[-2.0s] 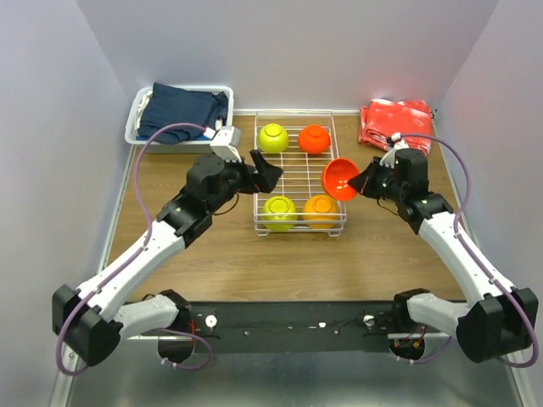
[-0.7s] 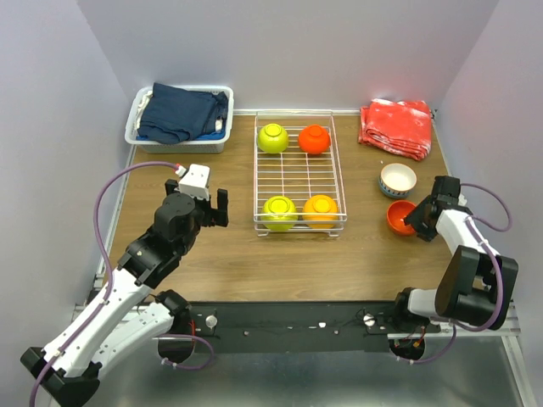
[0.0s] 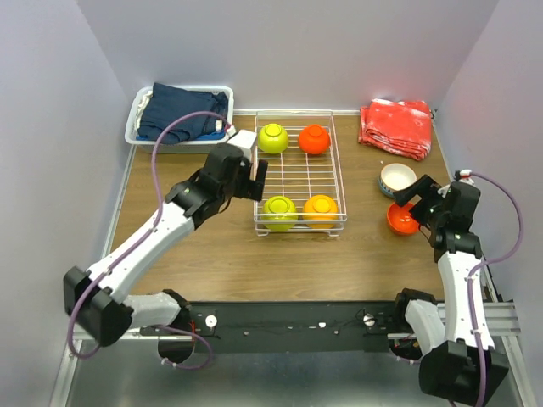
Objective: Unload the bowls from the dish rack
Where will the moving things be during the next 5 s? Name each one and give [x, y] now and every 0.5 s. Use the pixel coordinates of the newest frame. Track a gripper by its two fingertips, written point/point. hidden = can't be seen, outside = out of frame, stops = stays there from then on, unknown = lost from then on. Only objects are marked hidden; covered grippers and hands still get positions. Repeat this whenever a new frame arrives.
lime green bowl: [272, 138] hidden [272, 138] [272, 138] [272, 138] [272, 138] hidden hidden [288, 159] [304, 176] [279, 162]
robot's left gripper: [234, 175]/[263, 184] [263, 132]/[284, 150] [272, 122]/[289, 140] [274, 130]/[286, 147] [274, 132]/[287, 150] [275, 133]/[284, 150] [279, 134]/[287, 150] [280, 121]/[298, 134] [279, 154]/[299, 158] [288, 171]/[301, 169] [291, 168]/[295, 167]
robot's right gripper: [396, 193]/[416, 209] [372, 196]/[394, 205] [367, 197]/[389, 205] [366, 199]/[389, 206] [366, 199]/[388, 206] [365, 200]/[388, 207] [366, 200]/[388, 206] [362, 196]/[383, 202] [349, 182]/[363, 188] [321, 184]/[331, 189] [308, 181]/[316, 184]

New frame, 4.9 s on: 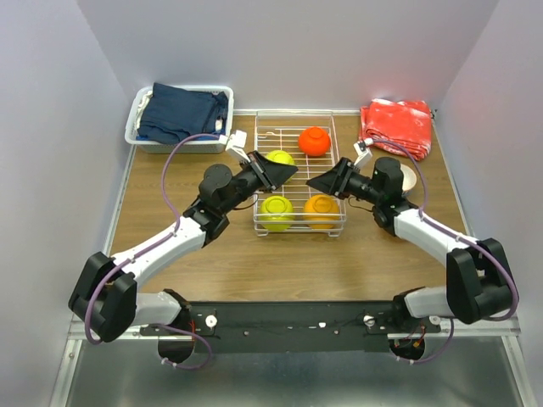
lime green bowl: [279, 165] [278, 146] hidden [277, 143] [275, 143] [273, 143] [272, 143] [274, 141] stops
robot's left gripper: [294, 166]/[296, 166] [265, 156]/[288, 157] [275, 137]/[298, 152] [283, 135]/[297, 155] [278, 137]/[292, 156] [272, 137]/[285, 154] [273, 137]/[283, 155] [281, 134]/[283, 135] [274, 124]/[288, 137] [276, 133]/[288, 152] [278, 132]/[286, 153]
robot's right gripper: [307, 182]/[315, 184] [321, 183]/[336, 184] [336, 191]/[358, 192] [340, 198]/[364, 199] [340, 201]/[364, 202] [340, 203]/[364, 204] stops

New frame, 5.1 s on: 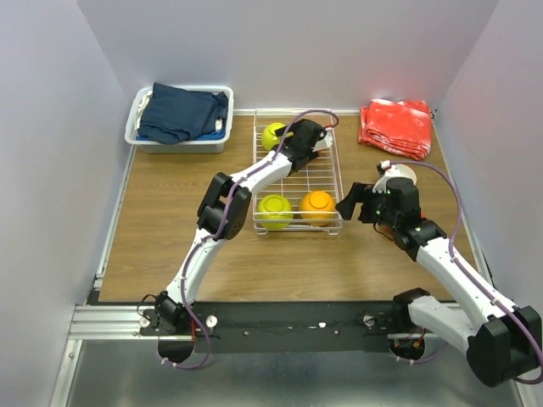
lime green bowl: [277, 137] [277, 137] [277, 137] [277, 137] [274, 137] [271, 136] [271, 133] [275, 135] [282, 151] [291, 158] [298, 163]
robot's left gripper: [278, 131]/[287, 152] [275, 132]/[287, 151] [276, 120]/[293, 137] [276, 130]/[291, 147] [272, 129]/[286, 146] [272, 130]/[282, 144] [270, 128]/[283, 141] [272, 120]/[292, 128] [274, 145]/[295, 147] [278, 155]/[295, 152] [283, 161]/[297, 156]
robot's right gripper: [337, 205]/[360, 206] [337, 205]/[360, 206] [337, 206]/[360, 207] [337, 206]/[360, 207] [337, 206]/[360, 207] [337, 206]/[360, 207] [336, 205]/[360, 206] [329, 197]/[351, 198] [315, 175]/[334, 177] [303, 168]/[316, 170] [302, 169]/[305, 169]

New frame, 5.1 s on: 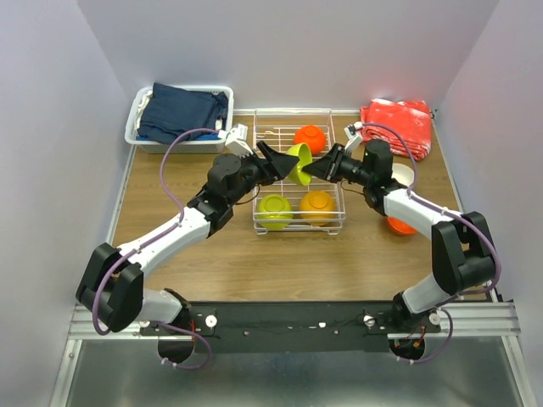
lime green bowl: [299, 164] [314, 168] [367, 183] [404, 200] [403, 212] stops
robot's left gripper: [283, 161]/[297, 157] [250, 163]/[274, 161] [191, 188]/[223, 190] [184, 194]/[217, 198] [185, 195]/[217, 199] [187, 195]/[220, 199] [190, 195]/[222, 200] [209, 193]/[239, 200] [263, 165]/[289, 167] [288, 142]/[311, 133] [289, 144]/[308, 130]
robot's right gripper: [303, 169]/[305, 169] [327, 170]/[327, 170] [389, 190]/[389, 190] [423, 215]/[423, 215] [416, 226]/[416, 226] [418, 225]/[420, 228] [414, 225]/[416, 227] [414, 212]/[421, 222] [393, 193]/[412, 210] [372, 196]/[393, 206] [367, 199]/[388, 208]

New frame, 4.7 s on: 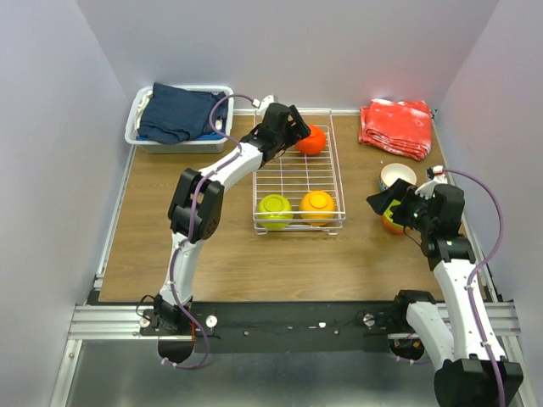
red-orange bowl: [311, 140] [311, 140] [312, 139] [315, 137] [314, 135] [310, 131] [296, 137] [291, 152] [295, 172] [296, 192] [298, 203]
robot's left gripper: [287, 141]/[308, 129] [289, 147]/[307, 133] [295, 145]/[311, 130] [301, 142]/[312, 130] [301, 142]/[311, 129] [295, 137]/[307, 126] [275, 135]/[294, 133] [282, 144]/[299, 159] [288, 171]/[298, 187] [292, 195]/[298, 209] [299, 207]/[302, 220]
robot's right gripper: [369, 198]/[390, 207] [366, 201]/[388, 209] [366, 202]/[387, 210] [365, 202]/[386, 210] [365, 202]/[386, 209] [363, 202]/[384, 209] [358, 204]/[378, 211] [355, 183]/[375, 191] [342, 161]/[363, 168] [316, 173]/[339, 176] [308, 192]/[330, 191]

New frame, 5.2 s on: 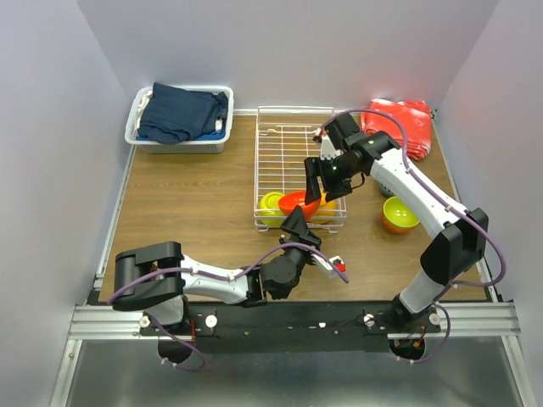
red-orange bowl: [300, 205] [303, 201] [306, 197] [361, 177] [395, 194] [402, 207] stops
robot's left gripper: [300, 208]/[303, 222] [308, 215]/[308, 228] [299, 207]/[304, 225] [288, 198]/[310, 225] [241, 177]/[270, 192] [233, 183]/[262, 195] [235, 184]/[264, 196] [256, 182]/[283, 194] [271, 182]/[293, 193] [299, 185]/[315, 192] [303, 176]/[314, 180]
robot's right gripper: [305, 203]/[325, 201] [315, 206]/[315, 206] [319, 191]/[319, 191] [377, 171]/[377, 171] [414, 202]/[414, 202] [419, 219]/[419, 219] [418, 207]/[429, 221] [405, 191]/[425, 211] [390, 190]/[412, 204] [384, 192]/[406, 204] [381, 194]/[405, 205]

